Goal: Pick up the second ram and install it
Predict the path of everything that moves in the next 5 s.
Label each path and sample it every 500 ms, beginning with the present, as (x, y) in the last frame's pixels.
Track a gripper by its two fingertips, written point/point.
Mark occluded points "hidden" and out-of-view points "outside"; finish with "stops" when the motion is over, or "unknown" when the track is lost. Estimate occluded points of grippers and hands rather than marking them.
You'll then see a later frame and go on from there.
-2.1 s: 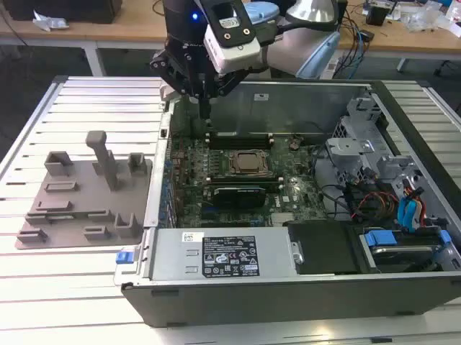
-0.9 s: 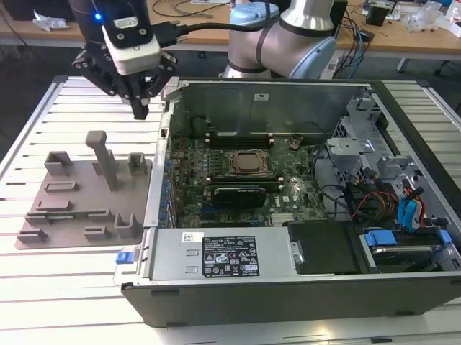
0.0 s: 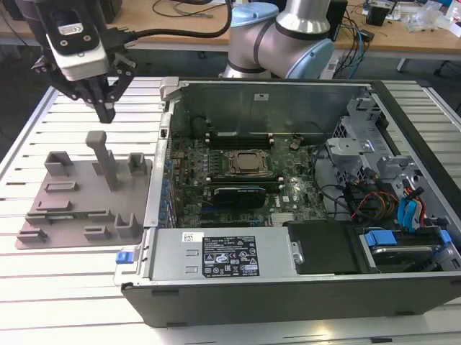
gripper: (115, 120)/(115, 120) (94, 122)/(94, 122) (74, 124)/(74, 124) (62, 126)/(62, 126) (55, 133)/(55, 133) (50, 146)/(50, 146) stops

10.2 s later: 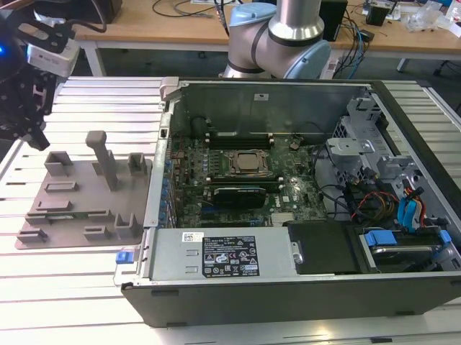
gripper: (46, 147)/(46, 147) (45, 147)/(45, 147) (45, 147)/(45, 147) (44, 147)/(44, 147) (44, 147)/(44, 147) (44, 147)/(44, 147) (47, 143)/(41, 152) (49, 149)/(44, 158) (51, 152)/(46, 162) (52, 155)/(47, 164) (53, 157)/(48, 167)

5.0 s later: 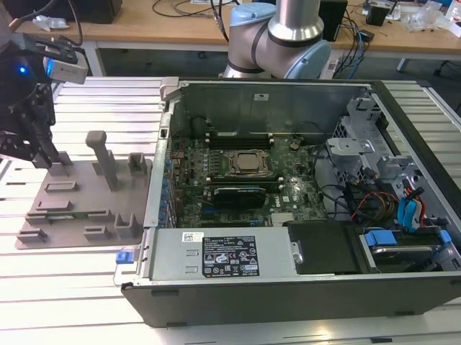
gripper: (53, 157)/(48, 167) (55, 160)/(50, 169) (56, 162)/(51, 172) (58, 165)/(53, 175) (59, 168)/(54, 178) (61, 172)/(56, 181) (62, 175)/(58, 184) (63, 177)/(59, 187) (64, 179)/(60, 189) (66, 182)/(62, 192) (67, 185)/(63, 195)

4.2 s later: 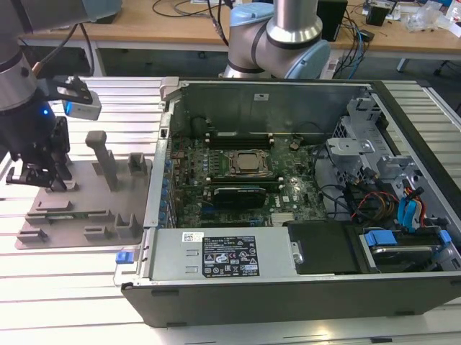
gripper: (65, 181)/(61, 190) (67, 184)/(62, 193) (68, 187)/(64, 196) (69, 189)/(65, 199) (70, 194)/(66, 204) (68, 203)/(64, 213) (66, 212)/(63, 222) (68, 215)/(65, 224) (67, 219)/(66, 220) stops

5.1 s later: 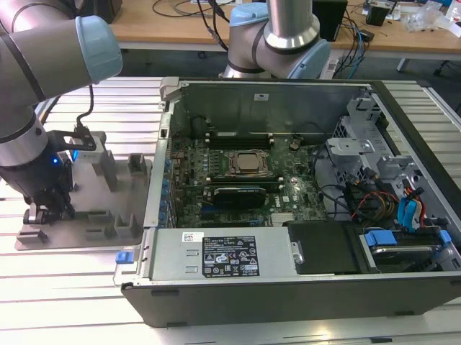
green RAM stick: (68, 216) (65, 213) (62, 209) (60, 207) (57, 203) (55, 198) (52, 193) (49, 188) (46, 184) (44, 180) (41, 174)
gripper: (67, 218)/(66, 220) (64, 214)/(64, 216) (63, 211)/(62, 213) (61, 208)/(60, 210) (59, 204)/(58, 206) (56, 199)/(55, 200) (53, 194)/(52, 196) (50, 189)/(49, 191) (48, 185)/(47, 187) (45, 180)/(44, 182) (42, 175)/(41, 176)

